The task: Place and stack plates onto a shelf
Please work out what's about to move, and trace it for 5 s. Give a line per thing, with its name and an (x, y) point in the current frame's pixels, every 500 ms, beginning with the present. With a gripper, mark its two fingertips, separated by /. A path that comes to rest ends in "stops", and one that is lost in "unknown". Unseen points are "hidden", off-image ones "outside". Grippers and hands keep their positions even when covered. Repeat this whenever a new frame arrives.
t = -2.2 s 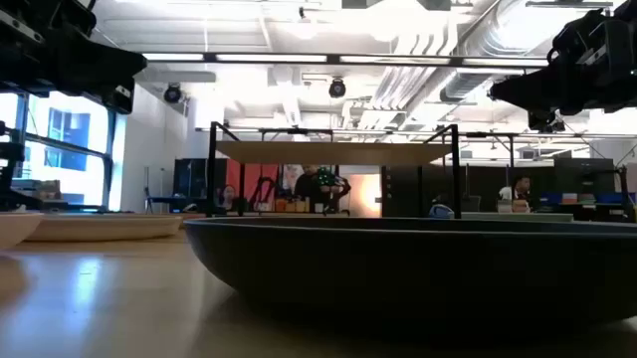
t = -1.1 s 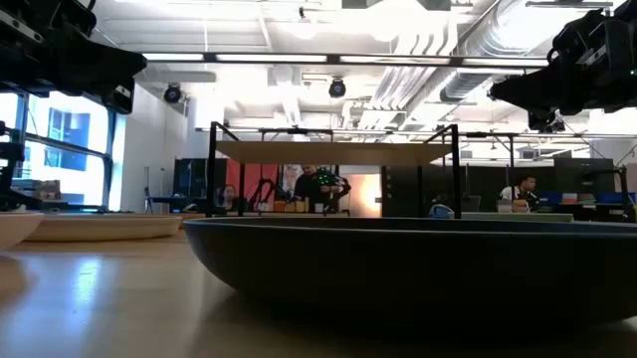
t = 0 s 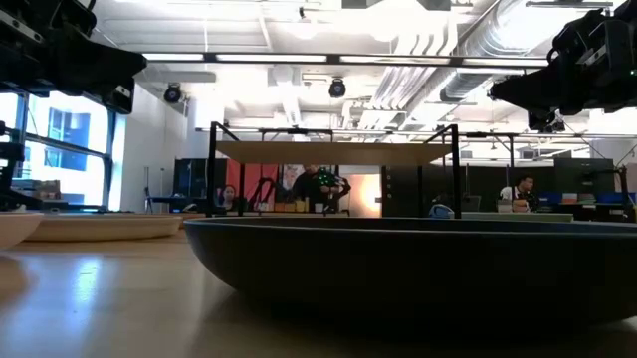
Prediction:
robot's right gripper: (491, 93)/(491, 93) (491, 93)/(491, 93) (491, 92)/(491, 92) (489, 68)/(489, 68) (493, 46)/(493, 46) (494, 7)/(494, 7) (444, 15)/(444, 15) (414, 60)/(414, 60) (464, 128)/(464, 129) (541, 171)/(541, 171) (560, 177)/(560, 177)

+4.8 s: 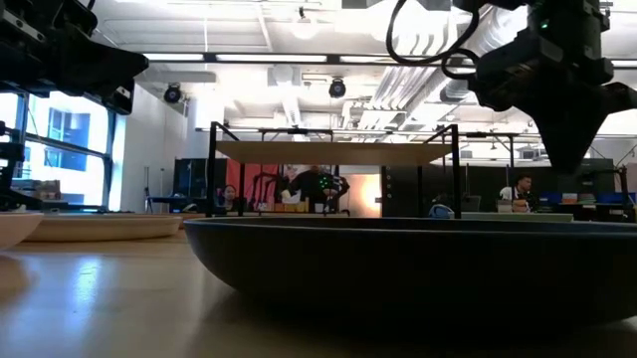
cream plate: hidden hidden hidden hidden hidden hidden hidden hidden hidden (476, 129) (396, 73)
robot's right gripper: (563, 176)/(563, 176) (561, 176)/(561, 176) (550, 176)/(554, 177) (554, 205)/(562, 204) (556, 226)/(564, 224) (561, 248)/(569, 244) (570, 248)/(570, 248) (553, 227)/(553, 227) (497, 164)/(497, 164) (440, 96)/(440, 96) (364, 7)/(364, 7)

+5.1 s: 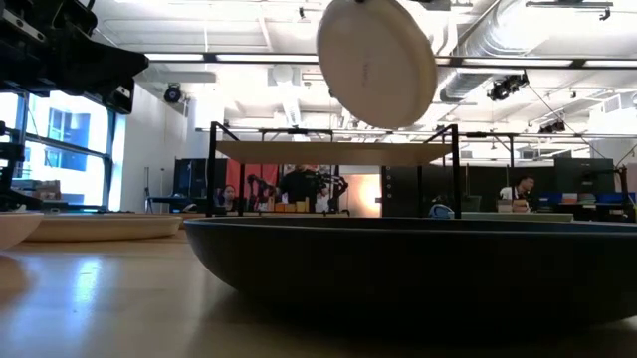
cream plate: (376, 59) (368, 74) (375, 95) (374, 119) (376, 130) (380, 138) (383, 144) stops
robot's right gripper: (361, 7)/(361, 7) (373, 54)/(373, 54) (387, 83)/(387, 83) (388, 113)/(388, 113) (392, 127)/(392, 127) (394, 138)/(394, 138) (393, 140)/(392, 140) (390, 127)/(388, 127) (383, 117)/(383, 118) (384, 107)/(386, 110) (379, 89)/(383, 95)

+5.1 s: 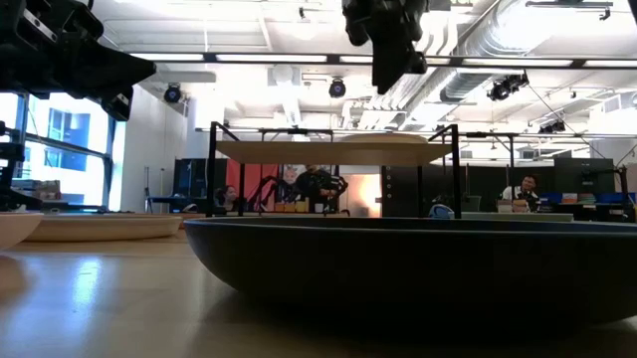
robot's left gripper: (154, 68)/(154, 68) (154, 68)/(154, 68) (154, 66)/(154, 66) (156, 65)/(156, 65) (156, 65)/(156, 65) (156, 61)/(156, 61) (154, 41)/(154, 41) (155, 53)/(155, 53) (154, 53)/(154, 53) (165, 42)/(165, 42) (177, 28)/(175, 24)
robot's right gripper: (377, 85)/(381, 91) (363, 49)/(367, 59) (344, 24)/(348, 35) (340, 21)/(345, 33) (336, 10)/(341, 23) (333, 17)/(340, 29) (304, 9)/(311, 21) outside outside outside outside

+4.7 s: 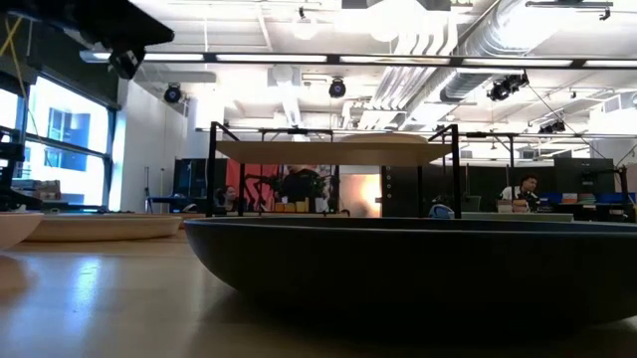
robot's left gripper: (174, 35)/(174, 34) (183, 43)/(178, 28) (191, 105)/(191, 92) (183, 159)/(188, 150) (191, 112)/(194, 100) (219, 60)/(222, 48) (215, 66)/(218, 56) (192, 91)/(196, 83) (172, 118)/(177, 112) (158, 159)/(165, 156) (144, 199)/(152, 200)
robot's right gripper: outside outside outside outside outside outside (395, 31)/(399, 35) (400, 50)/(404, 53) (401, 40)/(405, 45) stops

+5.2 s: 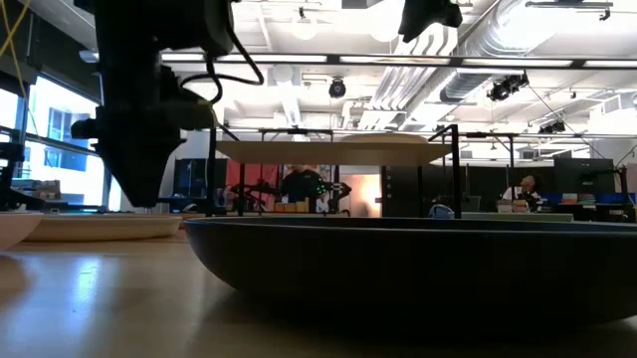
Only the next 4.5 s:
cream plate: (96, 227) (96, 227) (96, 222) (97, 217) (116, 177) (150, 121) (202, 66) (256, 15) (267, 9) (279, 3)
robot's left gripper: (140, 208)/(148, 209) (128, 226)/(137, 229) (121, 237)/(123, 238) (123, 229)/(123, 230) (113, 166)/(113, 166) (107, 105)/(107, 105) (144, 51)/(144, 51) (182, 20)/(182, 20) (189, 16)/(189, 16) (201, 9)/(200, 9)
robot's right gripper: (401, 36)/(405, 41) (402, 36)/(405, 41) (402, 36)/(405, 41) (402, 36)/(405, 41) (402, 36)/(406, 41) (401, 28)/(406, 35) outside/(415, 4) outside outside outside/(376, 12)

